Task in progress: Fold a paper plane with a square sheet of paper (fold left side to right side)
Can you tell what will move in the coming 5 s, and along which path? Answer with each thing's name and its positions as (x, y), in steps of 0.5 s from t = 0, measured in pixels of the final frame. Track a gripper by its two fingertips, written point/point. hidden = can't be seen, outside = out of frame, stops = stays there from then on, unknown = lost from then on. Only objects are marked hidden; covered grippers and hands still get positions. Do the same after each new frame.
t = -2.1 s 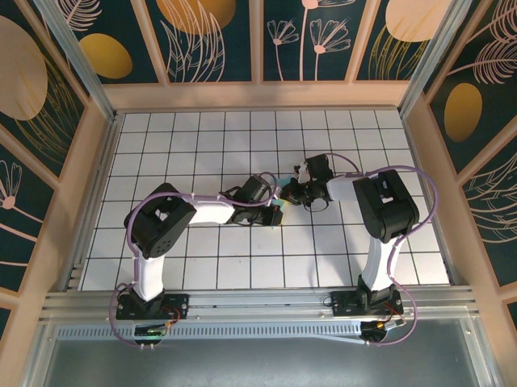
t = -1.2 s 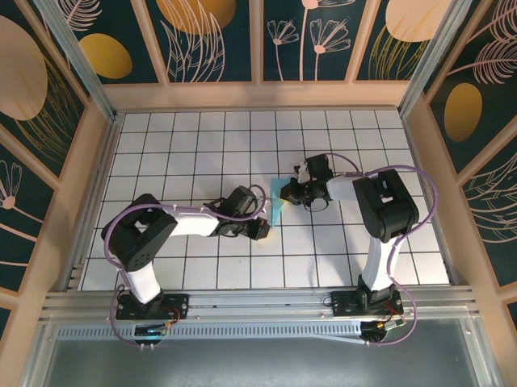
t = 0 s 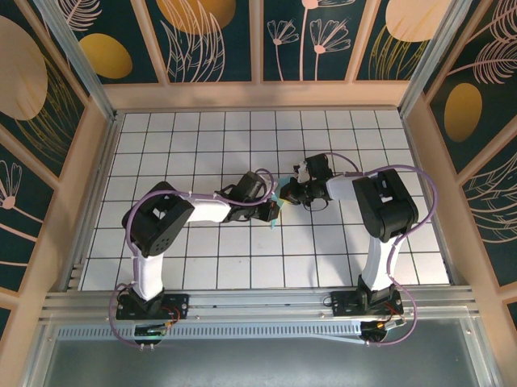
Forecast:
robot's left gripper: (277, 212)/(277, 212) (276, 212)/(276, 212) (276, 212)/(276, 212) (281, 207)/(281, 207) (284, 203)/(284, 203) (282, 207)/(282, 207) (276, 217)/(276, 217) (268, 231)/(268, 231) (262, 222)/(262, 222) (221, 187)/(228, 188) (207, 189)/(214, 188)
robot's right gripper: (279, 198)/(279, 198) (280, 194)/(280, 194) (282, 187)/(282, 187) (282, 188)/(282, 188) (282, 188)/(282, 188) (282, 188)/(282, 189) (282, 189)/(282, 189) (281, 190)/(282, 190) (283, 179)/(286, 181) (271, 178)/(287, 179) (273, 191)/(286, 191)

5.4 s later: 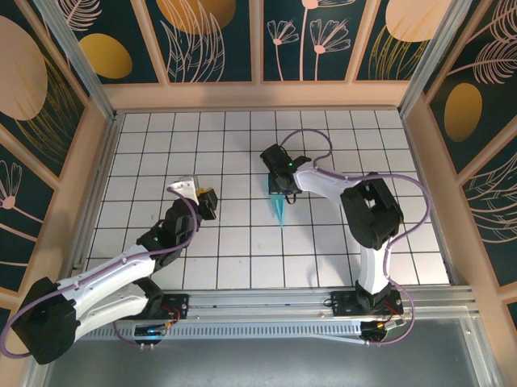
blue paper plane: (278, 195) (263, 190) (255, 189) (261, 191) (267, 193) stops
robot's left gripper: (203, 190)/(211, 189) (180, 185)/(193, 181) (173, 188)/(187, 183) (186, 188)/(202, 185) (192, 188)/(208, 185) (192, 189)/(211, 185) stops
robot's right gripper: (283, 187)/(283, 187) (274, 172)/(274, 172) (257, 183)/(257, 183) (268, 184)/(268, 184) (272, 187)/(272, 187) (274, 187)/(280, 189) (269, 186)/(280, 187) (276, 194)/(282, 196) (274, 196)/(280, 198) stops

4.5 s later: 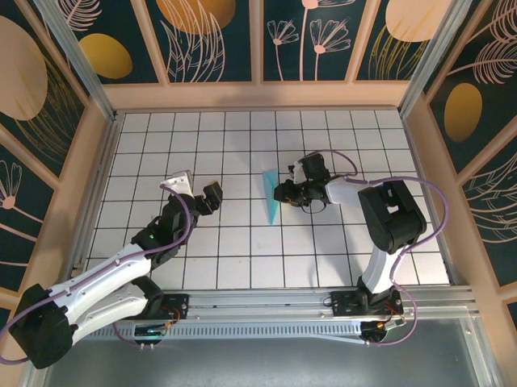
blue paper plane: (271, 193) (271, 193) (271, 193) (271, 193) (272, 193) (281, 177) (287, 180) (290, 181) (287, 185) (285, 180) (282, 172)
robot's right gripper: (274, 198)/(279, 200) (274, 198)/(281, 200) (274, 198)/(280, 200) (273, 199)/(278, 201) (270, 202)/(273, 203) (279, 186)/(279, 186) (290, 187)/(290, 187) (288, 188)/(291, 189) (287, 190)/(291, 191) (285, 189)/(292, 189) (279, 172)/(288, 173)

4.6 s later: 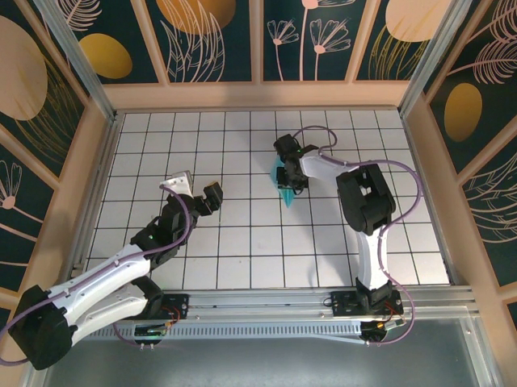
blue paper plane: (284, 178) (281, 170) (278, 163) (276, 157) (276, 158) stops
robot's left gripper: (189, 188)/(214, 183) (187, 189)/(212, 184) (188, 189)/(213, 184) (189, 187)/(214, 183) (189, 187)/(214, 182) (189, 187)/(214, 182) (189, 187)/(215, 183) (190, 187)/(215, 183) (168, 179)/(196, 169) (132, 180)/(159, 164) (131, 180)/(161, 170)
robot's right gripper: (284, 186)/(292, 187) (279, 170)/(287, 171) (276, 166)/(284, 167) (274, 165)/(283, 166) (274, 166)/(283, 166) (273, 168)/(284, 168) (274, 166)/(284, 166) (275, 162)/(286, 162) (292, 159)/(312, 161) (347, 163)/(376, 171) (364, 179)/(390, 189)

